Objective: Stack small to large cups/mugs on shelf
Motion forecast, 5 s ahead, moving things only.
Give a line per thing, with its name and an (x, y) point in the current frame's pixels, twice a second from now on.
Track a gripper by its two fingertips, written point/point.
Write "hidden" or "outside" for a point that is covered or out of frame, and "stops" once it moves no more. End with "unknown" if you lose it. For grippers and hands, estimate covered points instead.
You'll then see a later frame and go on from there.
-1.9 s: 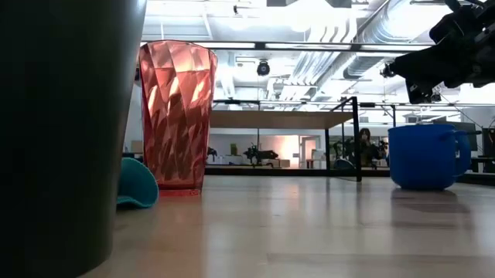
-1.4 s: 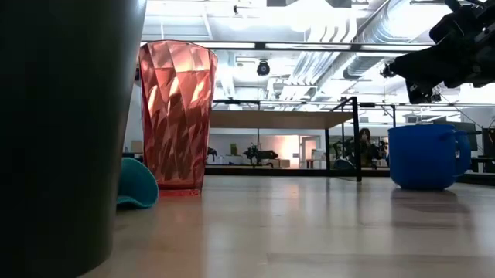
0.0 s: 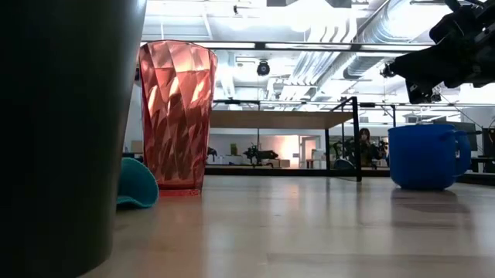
robot's left gripper: (127, 50)/(114, 41) (130, 49)/(119, 42) (119, 8)/outside outside (128, 24)/outside (116, 37)/(106, 9) outside (167, 42)/(164, 25) (192, 62)/(192, 47) (198, 61)/(198, 48) (199, 73)/(200, 61)
robot's right gripper: (393, 64)/(390, 68) (392, 53)/(389, 60) (391, 49)/(389, 56) (391, 43)/(389, 50) (388, 66)/(386, 73) (383, 69)/(381, 75) (383, 63)/(381, 70) (384, 56)/(382, 62) (383, 59)/(381, 65) (383, 61)/(381, 67) (383, 64)/(381, 70)

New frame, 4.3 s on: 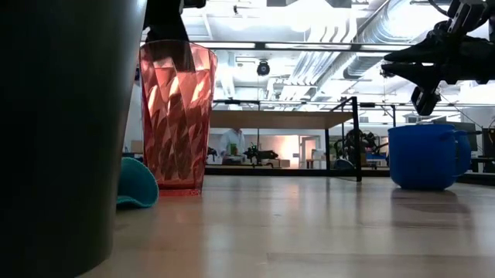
red faceted translucent tumbler: (177, 116) (181, 117) (185, 117) (189, 89) (201, 55) (212, 49) (209, 68) (213, 76) stops
robot's left gripper: (197, 60)/(198, 47) (198, 72)/(199, 59) (200, 70)/(200, 69) (205, 51)/(205, 51) (204, 19)/(204, 19) (213, 19)/(213, 19) (208, 40)/(208, 40) (210, 48)/(210, 48) (209, 55)/(209, 55) (208, 56)/(208, 55) (212, 54)/(213, 53)

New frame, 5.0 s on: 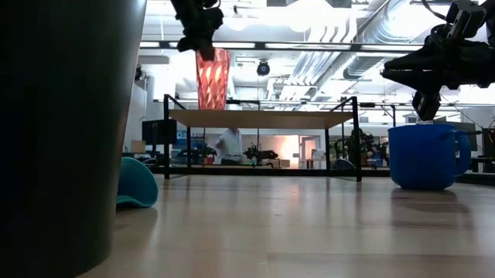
dark green cup: (60, 131) (60, 131) (60, 131) (60, 131) (60, 131) (60, 131) (60, 131) (60, 131) (60, 131) (60, 131) (44, 127)
robot's left gripper: (212, 54)/(213, 53) (216, 49)/(218, 47) (210, 1)/outside outside outside outside outside outside outside outside outside
robot's right gripper: (383, 69)/(382, 75) (383, 69)/(382, 75) (384, 69)/(382, 74) (388, 65)/(386, 72) (410, 1)/(405, 9) outside outside outside outside outside outside

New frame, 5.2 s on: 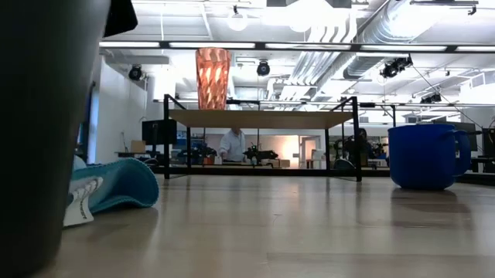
dark green cup: (37, 125) (198, 45) (257, 28) (267, 19) (252, 20) (256, 41) (263, 54) (261, 60) (260, 61) (261, 58) (262, 56)
robot's left gripper: outside outside outside outside outside (248, 16)/(248, 16) (256, 31)/(256, 31) (255, 35)/(255, 35) (252, 36)/(252, 36) (254, 36)/(254, 36) (256, 34)/(256, 34)

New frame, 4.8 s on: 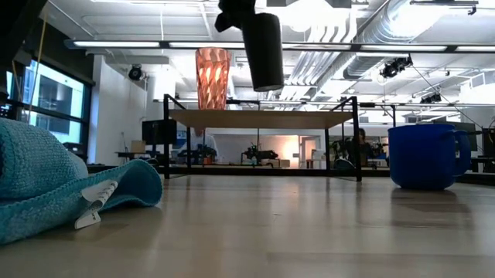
dark green cup: (264, 52) (260, 63) (259, 67) (259, 71) (259, 77) (258, 82) (258, 83) (257, 84) (256, 85) (256, 85) (261, 85)
robot's left gripper: (259, 29)/(259, 29) (254, 38)/(254, 38) (255, 46)/(255, 46) (255, 47)/(255, 47) (255, 51)/(255, 51) (253, 54)/(253, 54) (254, 53)/(254, 53) (251, 56)/(251, 56) (251, 56)/(252, 56) (251, 56)/(252, 56) (253, 61)/(254, 61)

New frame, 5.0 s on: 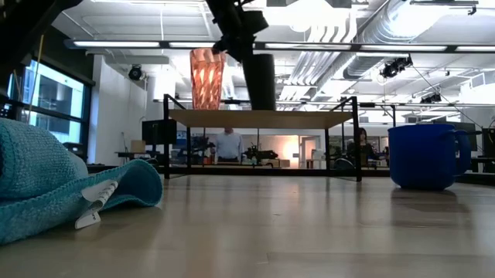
robot's left gripper: (253, 61)/(254, 61) (255, 61)/(255, 61) (255, 60)/(256, 60) (255, 53)/(255, 52) (250, 51)/(251, 51) (253, 50)/(253, 50) (249, 53)/(250, 53) (250, 62)/(251, 62) stops

